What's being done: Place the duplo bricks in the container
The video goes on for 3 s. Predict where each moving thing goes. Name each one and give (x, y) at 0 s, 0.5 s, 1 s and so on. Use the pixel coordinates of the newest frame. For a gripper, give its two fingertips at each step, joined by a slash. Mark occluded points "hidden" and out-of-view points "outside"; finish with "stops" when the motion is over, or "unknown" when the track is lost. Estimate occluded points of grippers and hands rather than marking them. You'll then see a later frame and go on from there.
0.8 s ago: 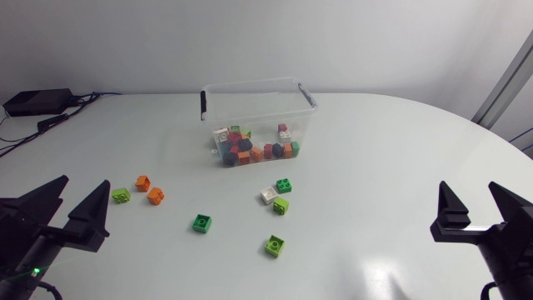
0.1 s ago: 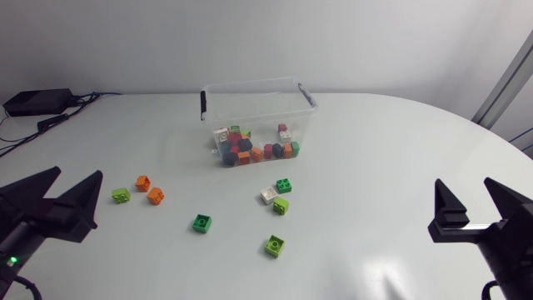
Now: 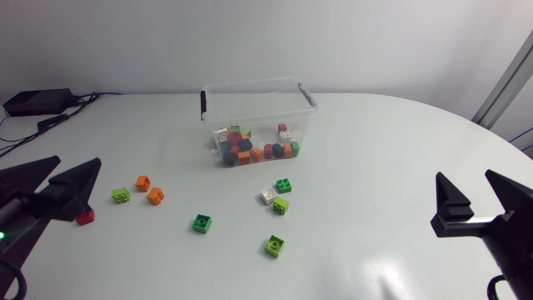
robot's left gripper: (64, 162)/(107, 166) (102, 167)/(136, 170) (107, 173)/(128, 190) (119, 183)/(122, 205) (129, 196)/(127, 209) (127, 202)/(125, 208) (123, 199)/(121, 205)
robot's right gripper: (429, 178)/(480, 176) (373, 179)/(414, 167) (320, 216)/(347, 190) (298, 247)/(315, 218) (281, 255)/(295, 225) (269, 264)/(283, 234) (273, 255)/(281, 239)

